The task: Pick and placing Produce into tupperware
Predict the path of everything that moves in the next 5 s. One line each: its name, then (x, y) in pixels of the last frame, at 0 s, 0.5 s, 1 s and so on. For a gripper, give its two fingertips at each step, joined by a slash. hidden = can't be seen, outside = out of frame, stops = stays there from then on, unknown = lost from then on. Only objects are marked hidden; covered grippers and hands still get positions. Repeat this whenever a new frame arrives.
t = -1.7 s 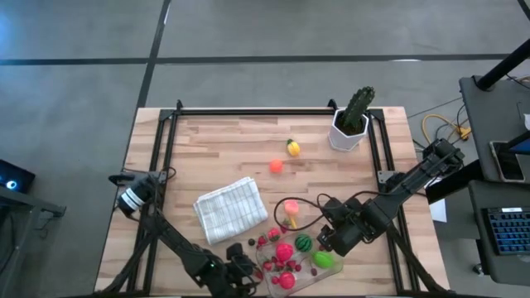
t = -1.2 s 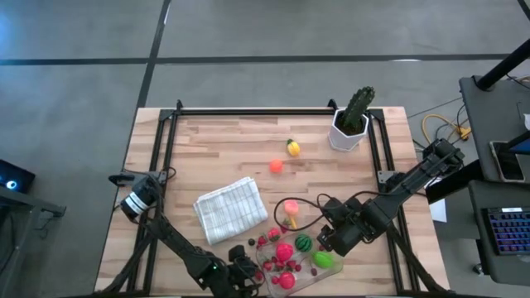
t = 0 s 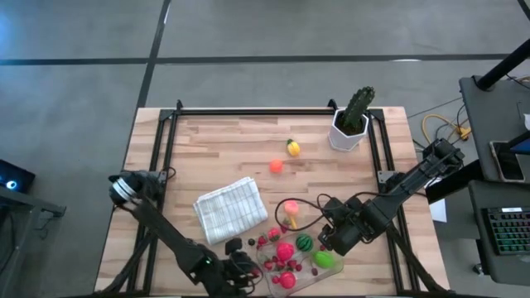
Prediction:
yellow toy fruit: (293, 147) (293, 147) (293, 147) (293, 147) (293, 147) (293, 147) hidden (293, 147) (293, 147) (293, 147) (296, 167)
robot's left gripper: (258, 266)/(259, 274) (274, 256)/(275, 267) (262, 253)/(263, 267) (240, 237)/(241, 249) (232, 222)/(235, 234) (217, 203)/(221, 214) (214, 201)/(218, 211) (212, 199)/(216, 209) stops
robot's right gripper: (324, 228)/(333, 219) (324, 228)/(333, 219) (326, 229)/(334, 220) (323, 226)/(332, 217) (308, 189)/(318, 183) (295, 157)/(305, 152) (290, 151)/(300, 146) (289, 147)/(303, 141) (288, 148)/(301, 143) (290, 151)/(299, 147) (287, 154)/(295, 150)

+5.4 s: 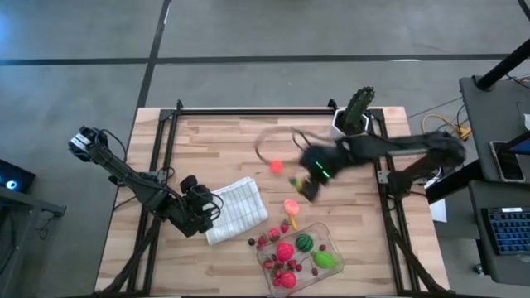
yellow toy fruit: (298, 183) (313, 239) (311, 257) stops
robot's left gripper: (213, 196)/(217, 206) (217, 189)/(223, 198) (221, 189)/(227, 196) (220, 188)/(227, 195) (220, 188)/(226, 196) (222, 191)/(227, 199) (247, 221)/(246, 232) (253, 240)/(251, 252) (251, 235)/(250, 246) stops
robot's right gripper: (298, 190)/(303, 182) (320, 245)/(323, 234) (323, 251)/(324, 234) (288, 185)/(297, 169) (277, 173)/(284, 159) (275, 172)/(282, 158) (275, 166)/(283, 152) stops

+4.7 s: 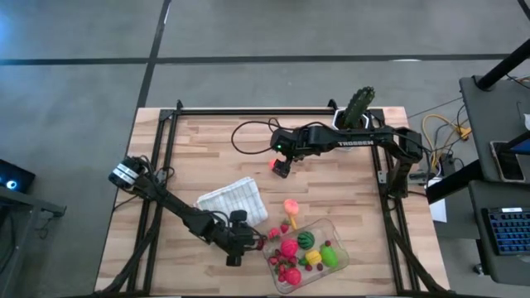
dark toy berry: (252, 242) (252, 242) (256, 246) (265, 257) (274, 265) stops
robot's left gripper: (252, 236)/(251, 247) (252, 238)/(251, 244) (253, 239)/(252, 245) (261, 231)/(261, 238) (279, 254)/(277, 265) (251, 213)/(253, 226) (224, 179)/(229, 192) (208, 158)/(214, 168) (208, 148)/(215, 157) (213, 150)/(221, 159) (214, 151)/(222, 160)
robot's right gripper: (278, 164)/(286, 150) (278, 163)/(286, 150) (277, 163)/(286, 150) (275, 162)/(283, 149) (272, 161)/(281, 148) (271, 161)/(280, 148) (268, 160)/(277, 146) (264, 167)/(274, 158) (269, 160)/(281, 154) (275, 157)/(289, 152) (273, 164)/(287, 159)

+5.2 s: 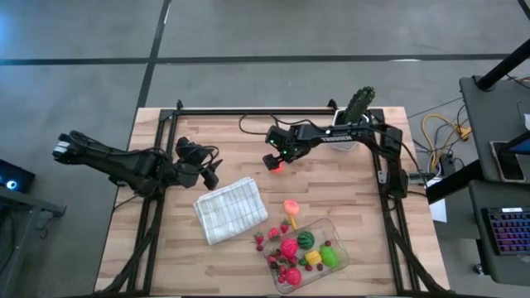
orange toy fruit: (276, 166) (276, 166) (276, 166) (277, 165) (278, 165) hidden hidden (321, 237) stops
robot's right gripper: (273, 166)/(286, 160) (270, 167)/(282, 159) (271, 169)/(282, 161) (273, 170)/(283, 162) (273, 170)/(281, 164) (285, 181)/(292, 173) (311, 231)/(320, 222) (319, 246)/(331, 233) (316, 237)/(330, 222) (314, 237)/(328, 222) (300, 221)/(314, 207)

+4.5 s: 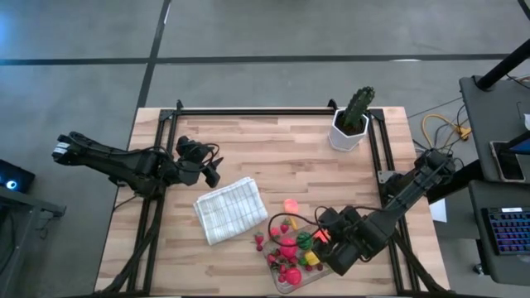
robot's left gripper: (215, 148)/(223, 157) (215, 148)/(223, 157) (215, 148)/(223, 157) (215, 149)/(223, 157) (235, 168)/(240, 177) (240, 221)/(235, 232) (254, 233)/(248, 244) (261, 234)/(255, 245) (263, 234)/(258, 245) (262, 236)/(259, 241) (263, 227)/(261, 232)
robot's right gripper: (314, 237)/(328, 222) (300, 221)/(314, 207) (298, 216)/(312, 203) (297, 213)/(312, 201) (297, 213)/(312, 201) (298, 211)/(313, 199) (307, 214)/(322, 201) stops

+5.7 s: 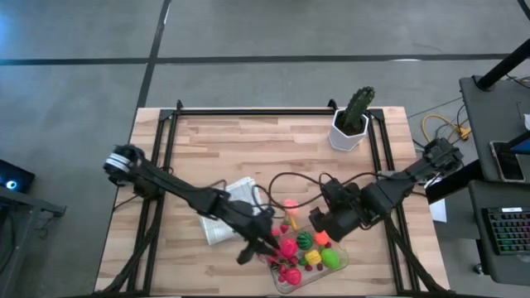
pink toy with yellow stem: (291, 211) (291, 211) (291, 211) (291, 211) (291, 211) (291, 211) (291, 211) (293, 211) (293, 211) (297, 213) (304, 215)
robot's left gripper: (278, 249)/(276, 254) (291, 250)/(288, 260) (269, 238)/(267, 250) (238, 209)/(239, 221) (227, 208)/(228, 219) (227, 208)/(228, 219) (227, 208)/(228, 219) (227, 207)/(228, 219) (227, 206)/(228, 217) (227, 206)/(228, 217) (232, 207)/(233, 218)
robot's right gripper: (311, 210)/(327, 199) (315, 218)/(331, 206) (315, 218)/(330, 205) (299, 208)/(313, 194) (291, 208)/(302, 194) (289, 213)/(301, 199) (286, 208)/(297, 197) (288, 208)/(299, 198) (290, 208)/(298, 199) (290, 204)/(298, 196) (312, 243)/(318, 235)

